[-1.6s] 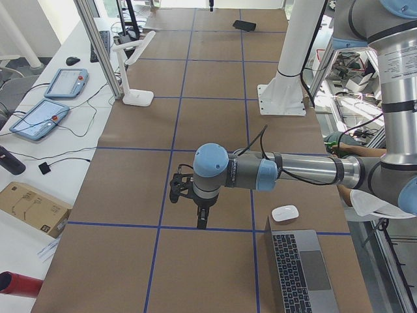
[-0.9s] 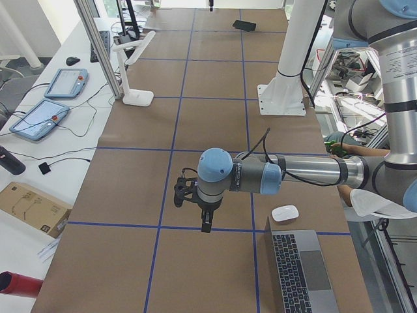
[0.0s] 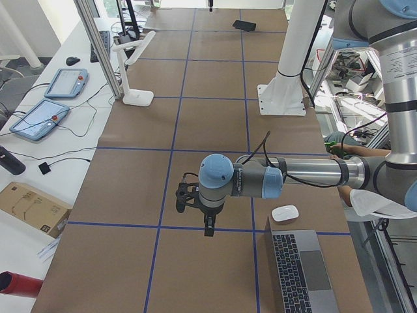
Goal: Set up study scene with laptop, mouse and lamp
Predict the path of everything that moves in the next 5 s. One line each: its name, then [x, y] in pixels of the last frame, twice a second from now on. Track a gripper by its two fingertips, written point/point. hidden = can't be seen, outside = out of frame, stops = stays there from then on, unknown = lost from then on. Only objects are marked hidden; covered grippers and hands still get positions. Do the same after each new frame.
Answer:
grey laptop: [297, 273] [297, 273] [297, 273] [297, 273] [297, 273] [297, 273] [297, 273] [297, 273] [297, 273] [297, 273] [286, 267]
robot's left gripper: [208, 231]/[210, 206] [209, 232]/[210, 208] [217, 252]/[213, 225] [246, 261]/[229, 237] [279, 258]/[254, 242] [284, 258]/[257, 249] [283, 261]/[256, 256] [286, 264]/[259, 259] [287, 264]/[262, 260] [287, 264]/[270, 262] [274, 258]/[273, 258]

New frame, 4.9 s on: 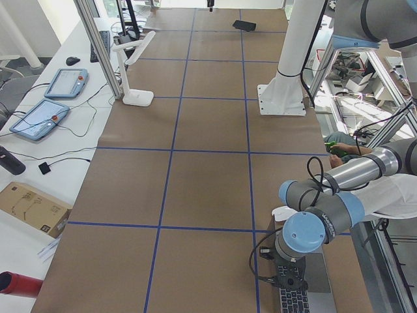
grey laptop: [298, 274] [253, 245] [207, 217] [178, 181] [186, 128] [191, 96] [189, 94] [187, 92] [185, 91] [184, 92] [182, 94]
robot's left gripper: [277, 260]/[275, 260] [253, 247]/[252, 247] [199, 214]/[198, 214] [160, 138]/[160, 138] [168, 80]/[168, 80] [184, 56]/[183, 56] [179, 52]/[178, 52] [173, 57]/[172, 57] [169, 63]/[169, 63] [168, 66]/[167, 66] [167, 67]/[166, 67]

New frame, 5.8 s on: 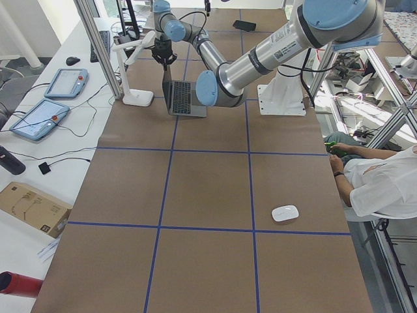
robot's left gripper: [166, 70]/[166, 70] [171, 70]/[163, 69] [186, 73]/[172, 68] [203, 87]/[190, 78] [212, 110]/[204, 96] [208, 115]/[204, 99] [208, 110]/[205, 94] [208, 108]/[205, 92] [208, 107]/[205, 91] [209, 106]/[206, 89] [208, 104]/[205, 88]
robot's right gripper: [209, 15]/[207, 10] [208, 15]/[207, 10] [208, 15]/[206, 10] [213, 16]/[211, 12] [225, 18]/[221, 14] [233, 22]/[229, 21] [228, 16]/[223, 16] [227, 7]/[222, 7] [234, 11]/[230, 13] [236, 15]/[232, 17] [238, 16]/[233, 19]

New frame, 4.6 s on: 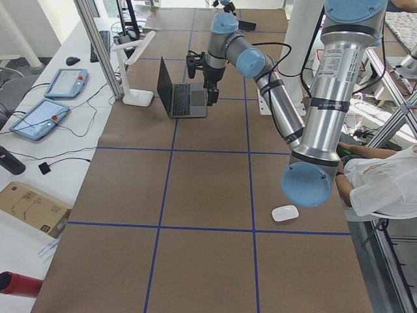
robot's right gripper: [236, 15]/[232, 17] [238, 16]/[234, 19] [240, 17]/[235, 20] stops

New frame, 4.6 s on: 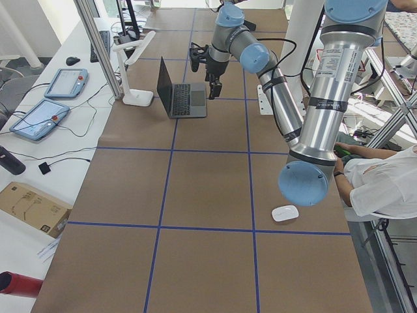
black mouse pad: [244, 25] hidden hidden hidden hidden [213, 40] [206, 47] [200, 55] [196, 61] [196, 64] [195, 66]
robot's left gripper: [211, 99]/[207, 82] [211, 99]/[207, 82] [211, 101]/[207, 84] [212, 103]/[207, 86] [212, 106]/[206, 90] [212, 108]/[206, 92] [212, 108]/[206, 92] [212, 106]/[206, 90] [213, 105]/[207, 89] stops
robot's right gripper: [240, 22]/[239, 23] [237, 21]/[237, 21] [231, 21]/[231, 21] [224, 20]/[224, 20] [217, 25]/[217, 25] [207, 35]/[207, 35] [200, 46]/[200, 46] [193, 53]/[193, 53] [188, 59]/[188, 59] [188, 62]/[188, 62] [188, 64]/[188, 64]

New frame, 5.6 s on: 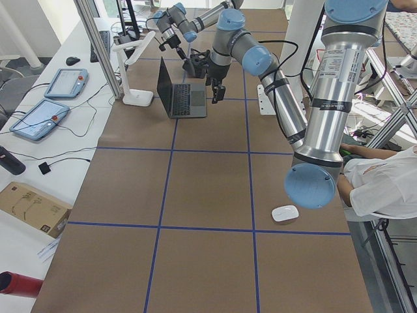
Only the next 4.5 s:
robot's left gripper: [214, 103]/[208, 86] [214, 102]/[208, 86] [214, 102]/[208, 85] [214, 101]/[208, 84] [215, 101]/[208, 85] [215, 108]/[210, 92] [223, 132]/[221, 117] [234, 164]/[230, 146] [247, 189]/[241, 171] [259, 191]/[253, 173]
robot's right gripper: [188, 64]/[188, 64] [186, 64]/[186, 63] [181, 59]/[182, 59] [179, 53]/[180, 52] [182, 42]/[182, 39] [184, 27]/[184, 23] [192, 18]/[192, 12] [196, 16]/[195, 10] stops

